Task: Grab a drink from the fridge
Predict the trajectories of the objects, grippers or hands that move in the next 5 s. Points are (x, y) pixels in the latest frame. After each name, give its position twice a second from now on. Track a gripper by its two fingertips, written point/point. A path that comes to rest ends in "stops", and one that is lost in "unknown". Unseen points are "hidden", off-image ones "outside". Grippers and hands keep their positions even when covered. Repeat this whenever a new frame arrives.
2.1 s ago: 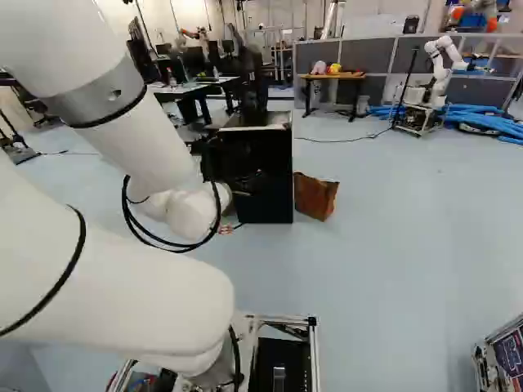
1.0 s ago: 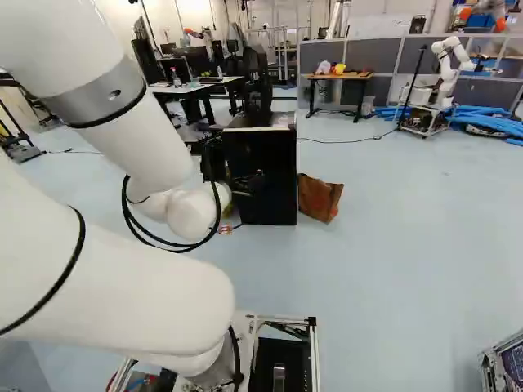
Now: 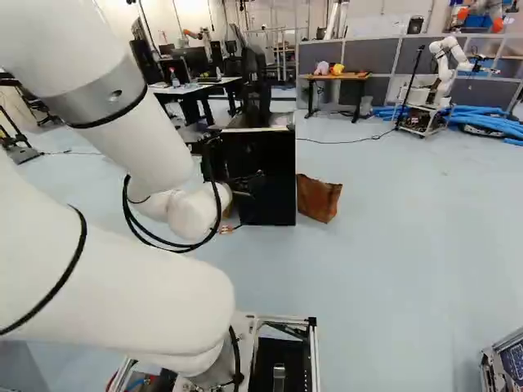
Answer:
black mini fridge door: (262, 178) (263, 179) (266, 180) (269, 183) (272, 185) (275, 187) (278, 189) (278, 192) (279, 194) (281, 197) (283, 199)

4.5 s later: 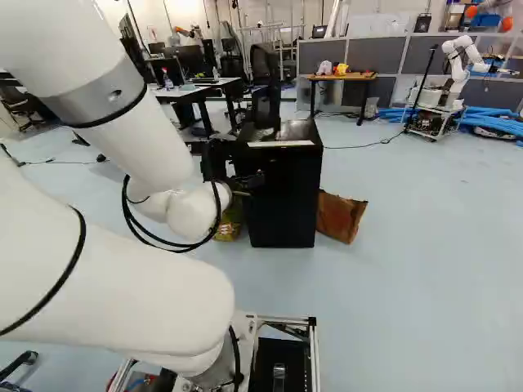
black mini fridge door: (281, 197) (283, 199) (286, 200) (288, 202) stops
black gripper with orange fingertips: (230, 162)/(261, 171) (230, 162)/(261, 171) (230, 162)/(261, 171) (230, 162)/(261, 171) (230, 162)/(261, 171) (229, 162)/(261, 171) (228, 160)/(260, 169) (224, 156)/(255, 165) (221, 154)/(253, 162) stops

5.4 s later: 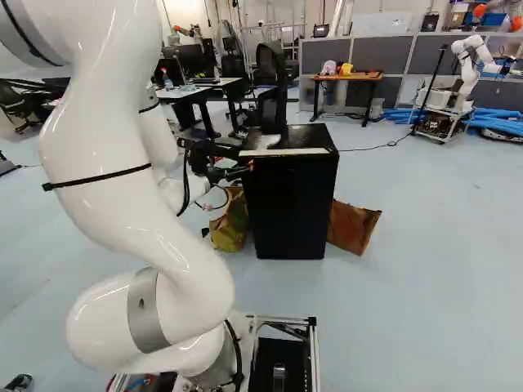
black gripper with orange fingertips: (223, 155)/(253, 161) (227, 158)/(254, 166) (228, 160)/(252, 169) (229, 161)/(251, 171) (231, 160)/(252, 170) (233, 160)/(253, 171) (235, 162)/(254, 173) (235, 160)/(255, 172) (237, 160)/(256, 172) (238, 160)/(257, 174) (239, 160)/(259, 176)

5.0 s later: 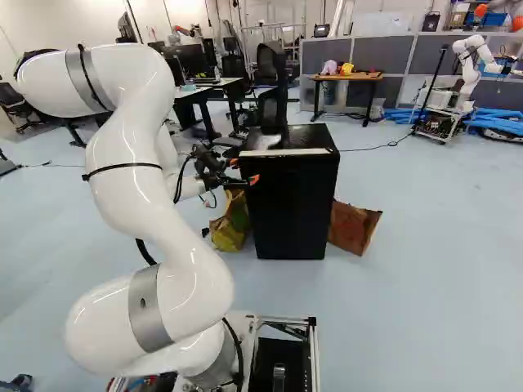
black mini fridge door: (290, 207) (289, 210) (289, 210) (289, 211) (289, 212) (289, 215) (290, 218) (292, 221) (294, 225) (298, 229) (301, 232)
black gripper with orange fingertips: (239, 160)/(259, 176) (239, 163)/(258, 179) (241, 163)/(258, 180) (242, 164)/(258, 182) (243, 165)/(258, 184) (244, 169)/(260, 190) (247, 174)/(261, 197) (250, 180)/(262, 206) (256, 188)/(263, 217) (265, 196)/(264, 228) (273, 200)/(267, 233)

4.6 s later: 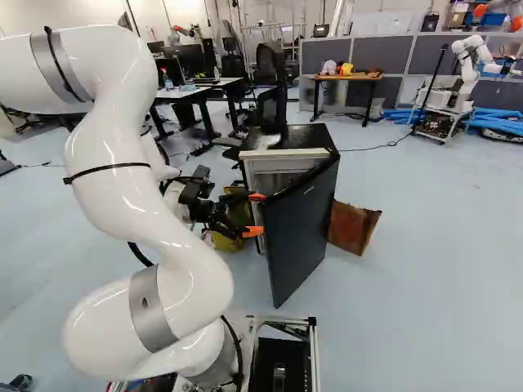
black mini fridge door: (299, 230) (302, 232) (305, 234) (310, 236) (316, 238) (323, 240) (329, 242) (342, 243) (350, 242) (360, 242) (367, 241)
black gripper with orange fingertips: (266, 198)/(264, 230) (275, 200)/(267, 234) (283, 203)/(271, 238) (295, 204)/(278, 238) (308, 204)/(288, 237) (322, 205)/(298, 237) (336, 205)/(309, 236) (352, 207)/(319, 235) (364, 208)/(331, 236) (379, 208)/(342, 233) (390, 205)/(355, 233)

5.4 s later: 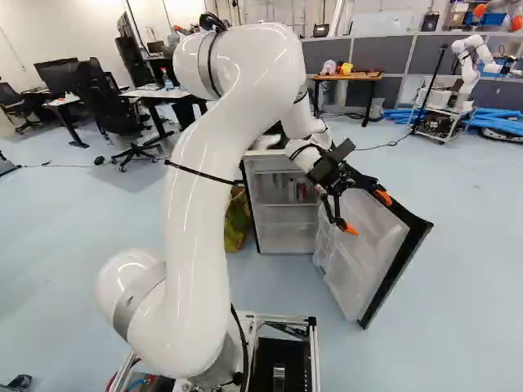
black gripper with orange fingertips: (391, 204)/(359, 234) (390, 205)/(364, 239) (385, 195)/(375, 232) (370, 184)/(376, 221) (347, 176)/(364, 208) (322, 172)/(346, 196) (297, 169)/(326, 185) (276, 170)/(309, 180) (261, 174)/(293, 184) (253, 180)/(284, 189) (255, 185)/(287, 194)

